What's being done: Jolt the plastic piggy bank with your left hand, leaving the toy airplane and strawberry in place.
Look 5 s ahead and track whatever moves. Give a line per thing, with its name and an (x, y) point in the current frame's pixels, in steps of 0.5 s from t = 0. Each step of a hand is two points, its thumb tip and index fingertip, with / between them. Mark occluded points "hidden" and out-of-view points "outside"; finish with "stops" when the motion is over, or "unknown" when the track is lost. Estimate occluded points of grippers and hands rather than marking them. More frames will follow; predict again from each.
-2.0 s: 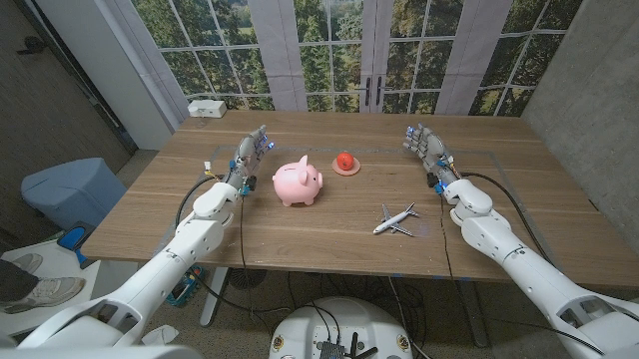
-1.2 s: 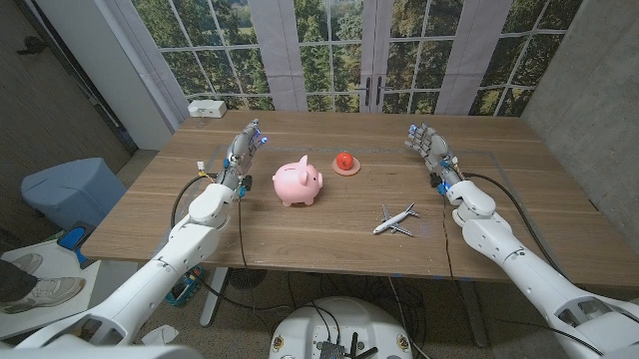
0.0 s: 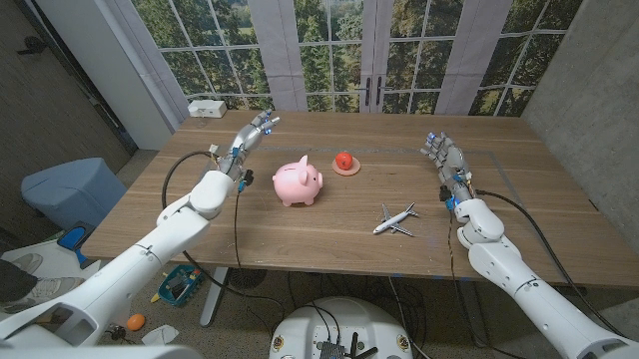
left robot hand: (279, 119)/(271, 111) (293, 125)/(279, 111) (299, 132)/(285, 114) (306, 139)/(291, 117) (309, 148)/(294, 122) (313, 158)/(297, 127) (316, 167)/(300, 132) (311, 176)/(295, 139) (307, 180)/(293, 145) (304, 185)/(295, 150) (303, 188)/(297, 154)
right robot hand: (421, 151)/(429, 136) (424, 154)/(432, 140) (427, 157)/(435, 143) (429, 160)/(438, 146) (434, 164)/(444, 150) (439, 168)/(450, 154) (443, 173)/(455, 159) (445, 175)/(458, 161) stops

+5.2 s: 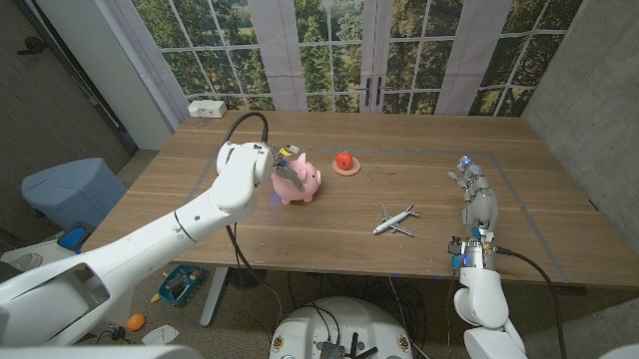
pink plastic piggy bank: (297, 181) (300, 179) (306, 178) (305, 178) (304, 177) (306, 173) (308, 169) (309, 163) (309, 154) (310, 150) (311, 147)
left robot hand: (303, 189)/(298, 156) (309, 190)/(303, 156) (313, 189)/(310, 154) (311, 193)/(308, 154) (308, 193)/(305, 153) (310, 191)/(304, 149) (313, 189)/(304, 145) (315, 182)/(302, 138) (318, 174)/(298, 130) (320, 169)/(297, 128) (322, 164)/(297, 127)
right robot hand: (449, 174)/(462, 160) (451, 174)/(463, 161) (453, 175)/(465, 162) (452, 174)/(464, 160) (452, 174)/(464, 160) (454, 174)/(466, 160) (457, 174)/(468, 161) (453, 175)/(464, 162) (443, 173)/(452, 159) (434, 171)/(442, 158) (426, 170)/(433, 157)

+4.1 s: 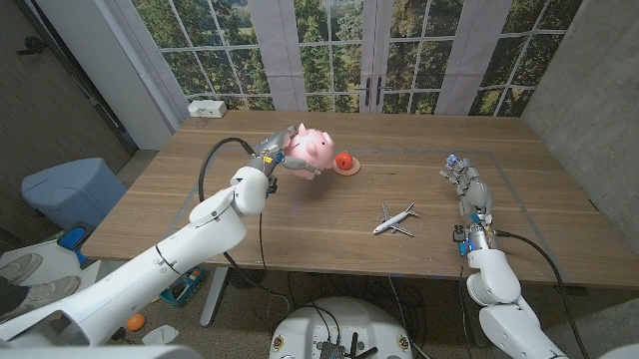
pink plastic piggy bank: (309, 152) (310, 149) (312, 147) (313, 145) (313, 142) (319, 134) (323, 126) (323, 126) (323, 133) (317, 138) (311, 138)
left robot hand: (318, 173)/(298, 129) (320, 168)/(297, 128) (322, 163)/(297, 127) (324, 159)/(297, 127) (323, 154)/(297, 126) (323, 145)/(302, 124) (323, 136)/(305, 120) (323, 136)/(305, 120) (328, 144)/(305, 120) (328, 153)/(298, 121) (325, 155)/(292, 119)
right robot hand: (440, 173)/(449, 159) (432, 171)/(440, 158) (424, 170)/(431, 157) (416, 169)/(422, 157) (410, 168)/(417, 155) stops

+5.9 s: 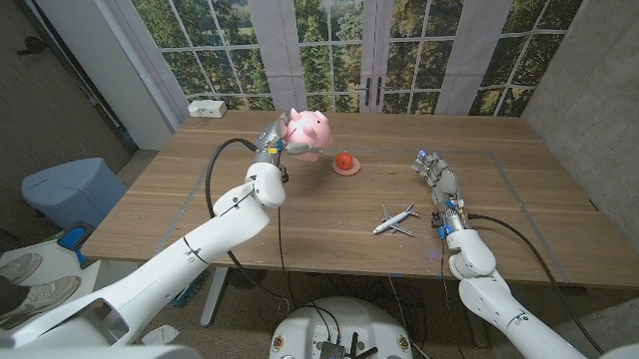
pink plastic piggy bank: (307, 135) (321, 132) (324, 123) (323, 115) (325, 120) (326, 129) (310, 131) (314, 131) (317, 132) (322, 131) (330, 125)
left robot hand: (323, 152)/(288, 115) (332, 146)/(302, 115) (330, 135)/(304, 112) (326, 125)/(303, 110) (330, 130)/(305, 111) (336, 142)/(306, 113) (326, 147)/(291, 112) (328, 146)/(294, 112) (330, 146)/(297, 113) (332, 144)/(302, 114) (334, 134)/(310, 114)

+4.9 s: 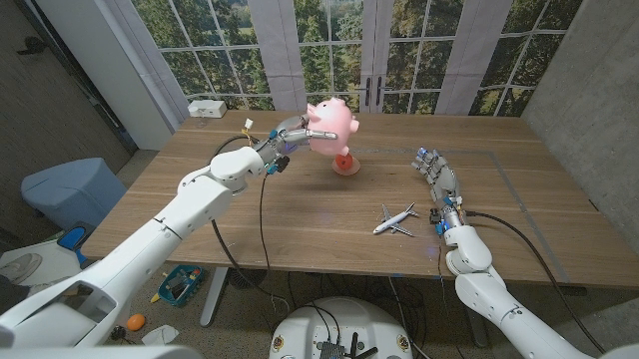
pink plastic piggy bank: (330, 127) (326, 119) (327, 122) (330, 130) (319, 135) (307, 128) (309, 127) (317, 131) (325, 122) (321, 114) (321, 123)
left robot hand: (335, 137)/(310, 115) (328, 127)/(307, 112) (330, 131)/(307, 112) (337, 140)/(310, 114) (331, 150)/(300, 115) (322, 145)/(289, 108) (323, 143)/(289, 108) (331, 144)/(297, 112) (333, 133)/(304, 109) (329, 124)/(301, 105) (332, 134)/(301, 108)

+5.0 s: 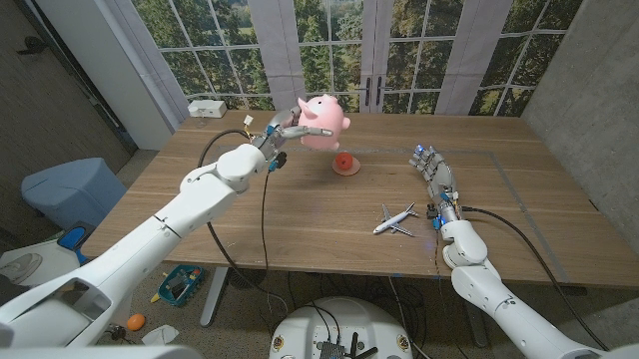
pink plastic piggy bank: (321, 123) (312, 120) (302, 118) (300, 118) (306, 119) (321, 120) (325, 115) (322, 114) (321, 120) (312, 120) (299, 114)
left robot hand: (332, 134)/(301, 108) (324, 134)/(291, 104) (317, 134)/(281, 100) (317, 134)/(278, 100) (322, 134)/(284, 102) (333, 131)/(298, 105) (332, 125)/(303, 106) (330, 123)/(301, 105) (331, 131)/(299, 106) (326, 134)/(289, 103) (316, 131)/(276, 96)

